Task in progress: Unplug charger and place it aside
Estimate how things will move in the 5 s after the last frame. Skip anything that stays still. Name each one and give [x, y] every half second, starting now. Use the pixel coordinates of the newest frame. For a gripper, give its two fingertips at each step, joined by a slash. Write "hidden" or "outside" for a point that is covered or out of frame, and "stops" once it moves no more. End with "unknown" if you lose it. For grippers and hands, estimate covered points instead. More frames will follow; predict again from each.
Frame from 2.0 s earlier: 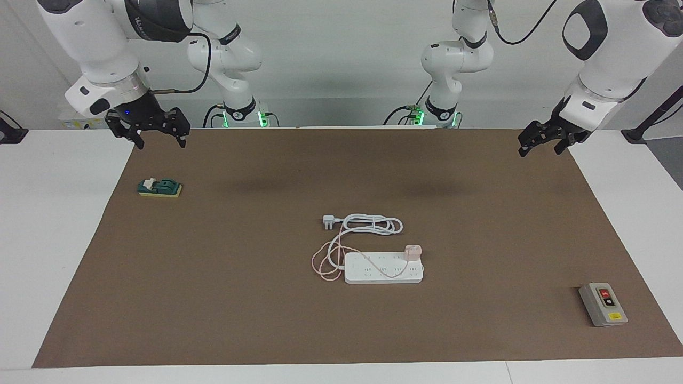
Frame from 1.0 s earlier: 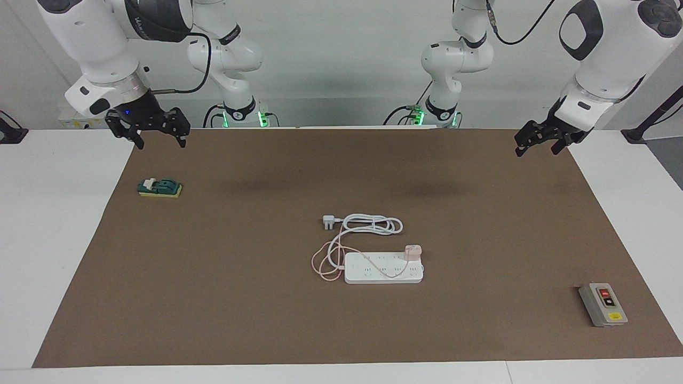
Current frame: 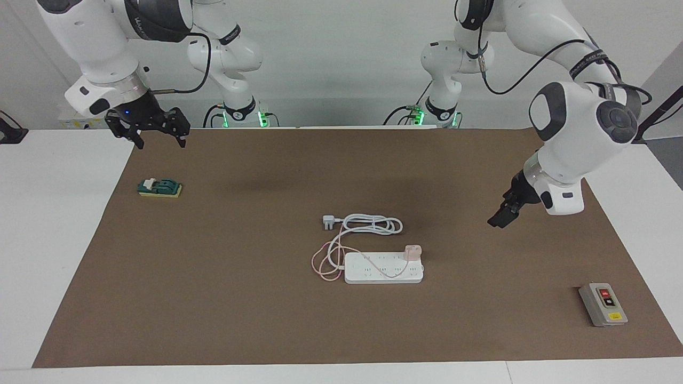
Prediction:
robot's left gripper: [488, 243]/[495, 215] [441, 273]/[438, 242] [425, 273]/[424, 244] [416, 265]/[414, 237] [415, 265]/[412, 237] [412, 266]/[409, 238] [412, 266]/[409, 238] [413, 266]/[409, 239] [413, 266]/[409, 239] [413, 266]/[409, 240] [412, 261]/[410, 252]
robot's right gripper: [143, 144]/[181, 143] [162, 150]/[198, 150] [247, 165]/[275, 172] [317, 180]/[336, 196] [337, 206]/[351, 228] [344, 229]/[352, 254] [348, 243]/[354, 269] [350, 251]/[356, 278] stops

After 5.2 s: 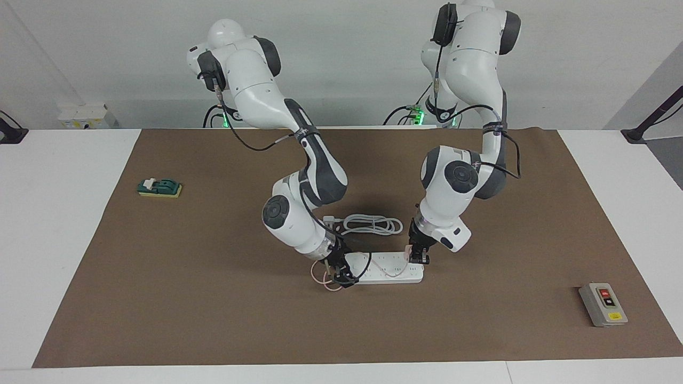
pink charger with cable: [413, 252] [453, 239] [507, 223] [546, 210] [542, 206] [516, 211] [510, 213] [510, 208] stops
robot's left gripper: [412, 261]/[410, 252] [426, 257]/[424, 248] [499, 233]/[498, 223] [556, 216]/[557, 208] [532, 210]/[536, 204] [515, 211]/[520, 206] [513, 212]/[529, 197] [517, 199]/[539, 187] [515, 172]/[543, 165] [516, 158]/[546, 154] [515, 154]/[546, 151]
robot's right gripper: [350, 255]/[356, 281] [350, 255]/[356, 281] [350, 256]/[356, 281] [343, 250]/[350, 278] [316, 217]/[325, 246] [270, 183]/[284, 209] [209, 171]/[235, 186] [168, 161]/[205, 163] [138, 146]/[179, 143] [140, 138]/[179, 136] [135, 137]/[174, 137]

